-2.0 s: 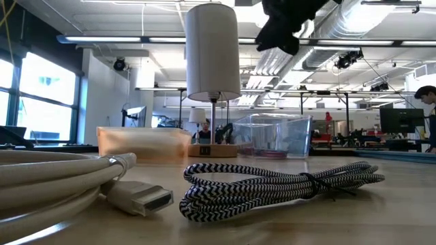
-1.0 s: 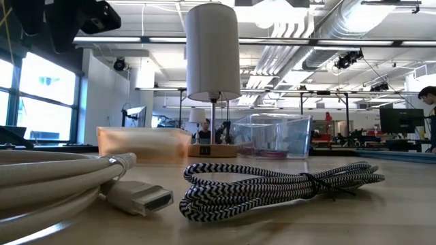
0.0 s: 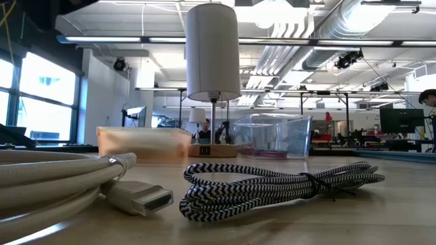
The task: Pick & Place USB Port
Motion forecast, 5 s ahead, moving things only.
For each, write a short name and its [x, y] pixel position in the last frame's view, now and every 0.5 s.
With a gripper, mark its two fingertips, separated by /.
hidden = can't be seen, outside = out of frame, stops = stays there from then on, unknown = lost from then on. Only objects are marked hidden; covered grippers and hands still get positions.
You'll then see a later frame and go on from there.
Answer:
white coiled cable: [51, 191] [51, 191] [51, 191] [42, 190] [92, 119] [141, 49] [132, 54] [138, 84] [145, 108] hidden hidden
robot's left gripper: [50, 14]/outside [57, 85]/[36, 71] [43, 139]/[17, 136] [30, 167]/[25, 168] [118, 55]/[117, 55] [154, 38]/[154, 38] [122, 49]/[123, 49] [131, 90]/[131, 90] [139, 105]/[140, 105] [140, 112]/[141, 113] [136, 99]/[136, 100]

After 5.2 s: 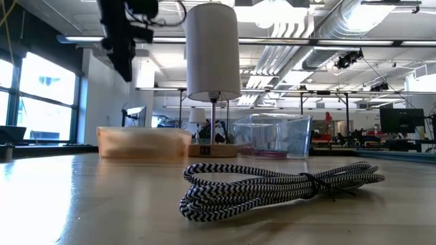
robot's left gripper: [130, 81]/[128, 81] [113, 22]/[99, 13] outside outside outside outside outside outside outside outside outside

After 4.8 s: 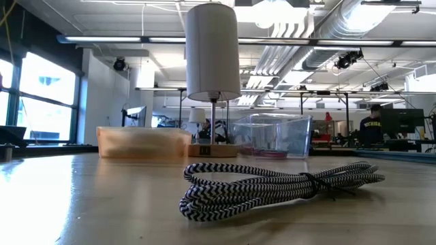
teal bundled cable: hidden hidden hidden [300, 15] [292, 41] [284, 77] [284, 107] [283, 149] stops
robot's right gripper: outside outside outside outside [278, 29]/[279, 30] [266, 68]/[267, 69] [274, 91]/[278, 93] [275, 90]/[282, 96] [315, 39]/[311, 55] outside outside

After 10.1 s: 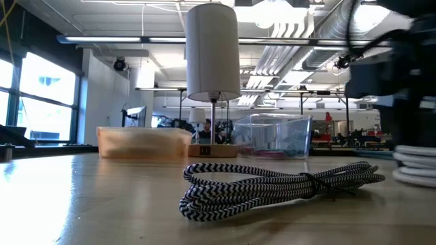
white coiled cable: [425, 167] [431, 169] [429, 169] [426, 151] [409, 76] hidden hidden hidden hidden hidden hidden
robot's right gripper: [416, 173]/[403, 167] [430, 176]/[420, 172] [431, 177]/[420, 174] [435, 180]/[426, 178] [359, 80]/[354, 80] outside outside outside outside stops

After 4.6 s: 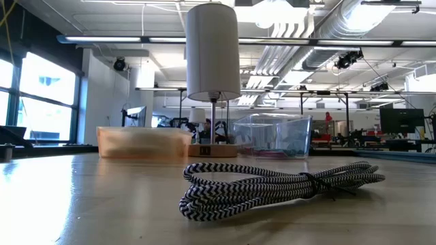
white coiled cable: hidden hidden hidden hidden hidden [139, 54] [144, 77] [146, 109] [149, 113] [155, 113] [155, 116]
robot's left gripper: outside outside outside outside [139, 2]/[139, 2] [130, 47]/[129, 47] [130, 65]/[130, 65] [135, 99]/[134, 99] [137, 104]/[136, 104] [144, 104]/[142, 104] [144, 104]/[141, 104]

